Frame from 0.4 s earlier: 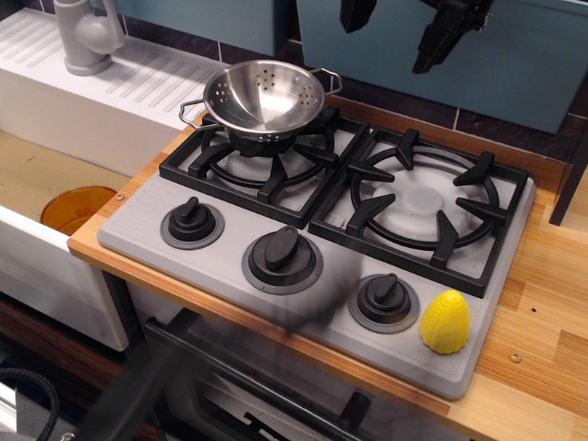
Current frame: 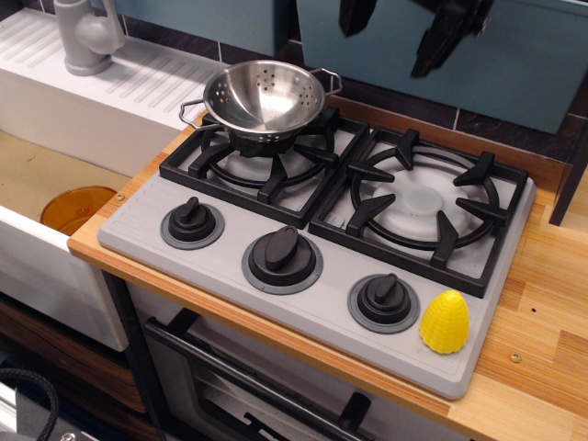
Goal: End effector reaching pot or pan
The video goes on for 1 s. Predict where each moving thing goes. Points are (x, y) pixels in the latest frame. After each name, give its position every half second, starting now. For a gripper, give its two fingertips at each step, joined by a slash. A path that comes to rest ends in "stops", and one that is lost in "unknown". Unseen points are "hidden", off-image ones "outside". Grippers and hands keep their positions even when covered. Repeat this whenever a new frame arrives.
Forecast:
black robot gripper: (419, 74)/(348, 34) (380, 51)/(325, 10) (354, 45)/(301, 3)

